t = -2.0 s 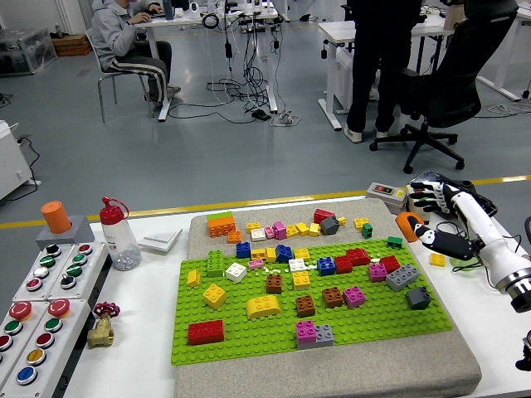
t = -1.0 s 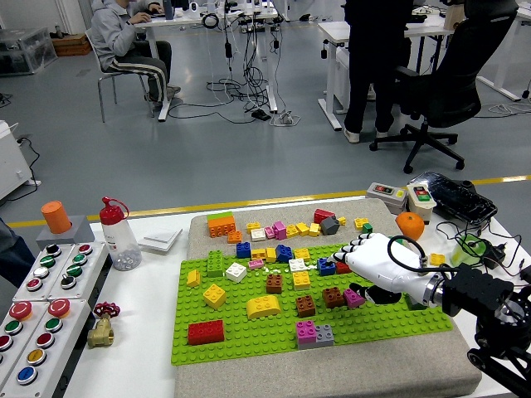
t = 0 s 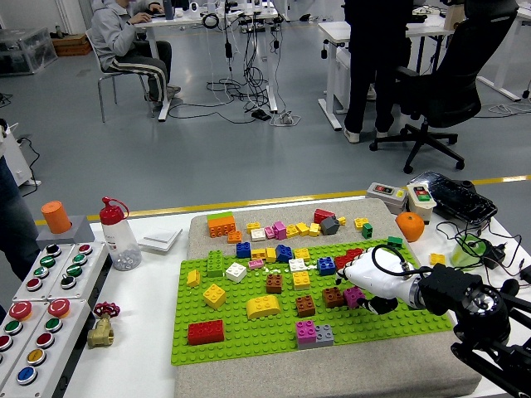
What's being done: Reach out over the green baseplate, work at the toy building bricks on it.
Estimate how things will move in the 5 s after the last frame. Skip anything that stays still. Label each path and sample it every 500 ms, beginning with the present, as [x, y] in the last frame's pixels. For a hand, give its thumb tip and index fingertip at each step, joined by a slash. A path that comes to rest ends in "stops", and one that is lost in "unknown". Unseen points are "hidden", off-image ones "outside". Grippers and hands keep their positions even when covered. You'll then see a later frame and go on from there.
magenta square brick: [354, 297] [354, 297] [354, 297] [354, 297] [354, 297] [355, 296] [354, 294] [361, 293] [351, 305] [336, 314] [328, 323]
white robot hand: [359, 301]/[338, 283] [365, 303]/[344, 284] [363, 306]/[342, 284] [362, 305]/[342, 282] [362, 305]/[345, 284] [364, 303]/[349, 285] [363, 301]/[349, 284] [369, 300]/[357, 282] [358, 314]/[347, 294] [343, 325]/[334, 303] [335, 334]/[327, 311]

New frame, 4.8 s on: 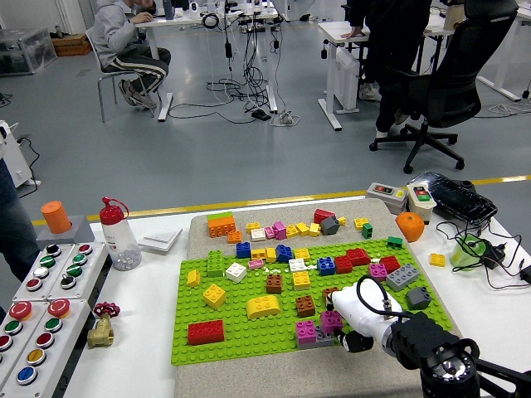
magenta square brick: [331, 322] [324, 325] [323, 326] [321, 328] [321, 328] [320, 330] stops
white robot hand: [338, 332]/[329, 309] [331, 336]/[324, 313] [329, 337]/[322, 314] [327, 338]/[321, 315] [326, 339]/[322, 316] [325, 342]/[319, 318] [323, 342]/[318, 319] [323, 344]/[315, 316] [323, 346]/[313, 313] [323, 348]/[311, 309] [325, 339]/[309, 288]
human hand on the left: outside outside outside outside outside outside outside outside [130, 159]/[134, 180] [205, 220]/[201, 249] [208, 224]/[206, 251]

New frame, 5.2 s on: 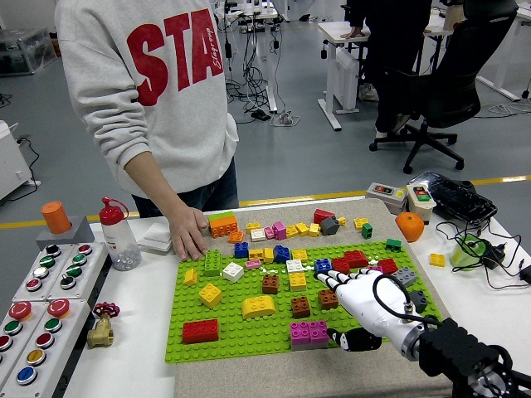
white robot hand: [330, 332]/[316, 276] [334, 318]/[322, 306] [318, 341]/[306, 345] [313, 339]/[302, 344] [314, 334]/[304, 338] [317, 335]/[307, 339] [318, 335]/[310, 339] [320, 333]/[312, 337] [318, 334]/[310, 339] [315, 335]/[307, 340] [313, 336]/[304, 340]

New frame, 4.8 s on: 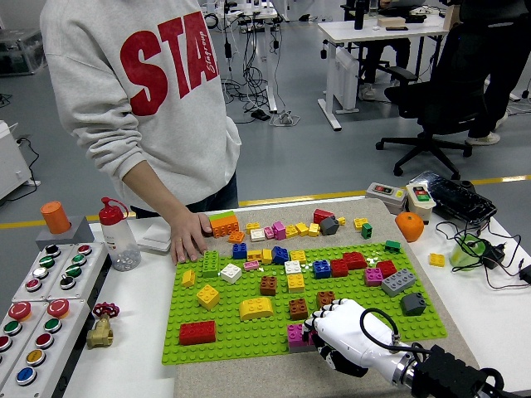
white robot hand: [314, 336]/[305, 340] [312, 337]/[302, 341] [309, 335]/[299, 337] [316, 334]/[306, 337] [323, 334]/[313, 337] [325, 339]/[315, 341] [324, 340]/[314, 343] [319, 334]/[308, 337] [315, 321]/[305, 322] [345, 264]/[329, 256] [392, 248]/[383, 219]
human hand on the left: [209, 231]/[205, 253] [207, 237]/[203, 253] [195, 265]/[183, 283] [197, 262]/[183, 278] [198, 259]/[183, 274] [197, 260]/[183, 274] [197, 260]/[183, 274] [189, 225]/[181, 244] [126, 166]/[128, 185] outside outside
human hand on the right: outside outside [283, 163]/[290, 174] [291, 204]/[307, 217] [297, 237]/[320, 250] [297, 237]/[320, 250] [296, 237]/[320, 250] [298, 233]/[321, 250] [285, 217]/[309, 230] [109, 175]/[121, 185] outside

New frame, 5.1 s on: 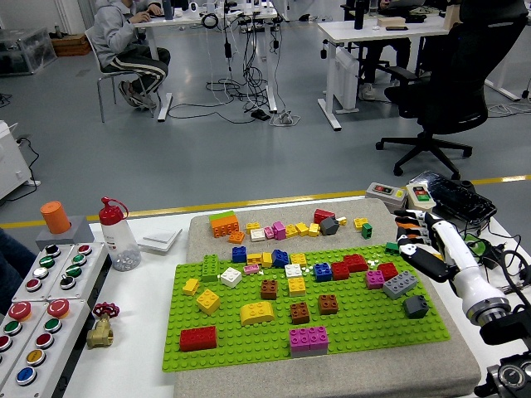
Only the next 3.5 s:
white robot hand: [402, 247]/[395, 213] [442, 259]/[424, 235] [447, 259]/[418, 242] [444, 262]/[413, 245] [448, 258]/[420, 239] [456, 253]/[432, 231] stops

